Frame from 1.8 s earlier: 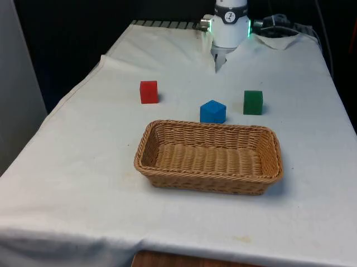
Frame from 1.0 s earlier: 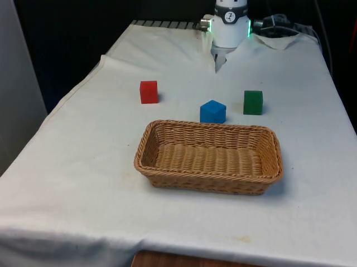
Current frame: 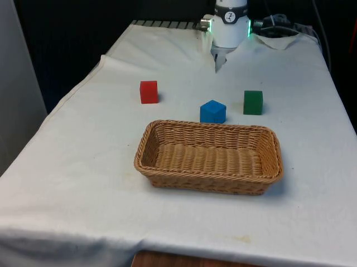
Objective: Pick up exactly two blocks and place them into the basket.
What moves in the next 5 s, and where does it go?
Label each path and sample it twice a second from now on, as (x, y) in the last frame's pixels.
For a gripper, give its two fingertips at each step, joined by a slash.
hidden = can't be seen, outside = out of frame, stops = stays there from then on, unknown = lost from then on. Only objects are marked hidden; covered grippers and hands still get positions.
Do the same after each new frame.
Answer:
black two-finger gripper: outside (156, 13)/(195, 18) (141, 26)/(177, 31) (132, 39)/(166, 45) (126, 53)/(160, 59) (129, 63)/(162, 68) (132, 71)/(165, 76) (135, 79)/(167, 84) (137, 87)/(169, 92) (140, 92)/(164, 96) (142, 92)/(161, 95)

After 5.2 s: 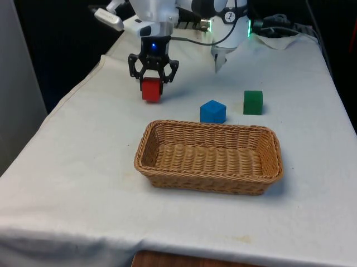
red block: (151, 90) (155, 82) (160, 73) (172, 66) (188, 63) (201, 73) (208, 95) (220, 121) (231, 148) (230, 151) (230, 151)
black two-finger gripper: (141, 91)/(161, 94) (145, 83)/(166, 86) (149, 75)/(171, 78) (160, 69)/(184, 72) (176, 67)/(201, 69) (188, 77)/(215, 78) (194, 99)/(221, 100) (206, 125)/(233, 127) (218, 152)/(245, 154) (209, 147)/(252, 149) (210, 137)/(254, 139)

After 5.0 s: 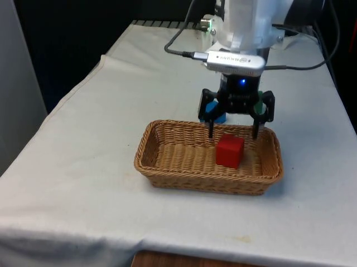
black two-finger gripper: (210, 137)/(254, 139) (211, 118)/(255, 119) (211, 101)/(255, 103) (210, 87)/(254, 90) (211, 77)/(254, 79) (208, 76)/(248, 78) (191, 86)/(229, 90) (195, 95)/(231, 97) (195, 102)/(231, 103) (197, 107)/(232, 110) (199, 113)/(232, 116)

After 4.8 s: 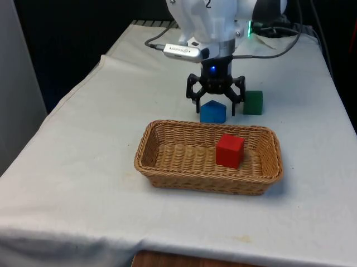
blue block: (213, 113) (214, 113) (215, 112) (214, 98) (204, 87) (196, 99) (188, 111) (185, 127) (184, 144) stops
black two-finger gripper: (198, 112)/(233, 116) (201, 113)/(230, 117) (204, 113)/(227, 117) (203, 98)/(227, 102) (192, 88)/(217, 92) (184, 100)/(210, 103) (176, 112)/(203, 115) (170, 127)/(200, 129) (165, 142)/(199, 143) (163, 129)/(201, 129) (161, 116)/(204, 116)

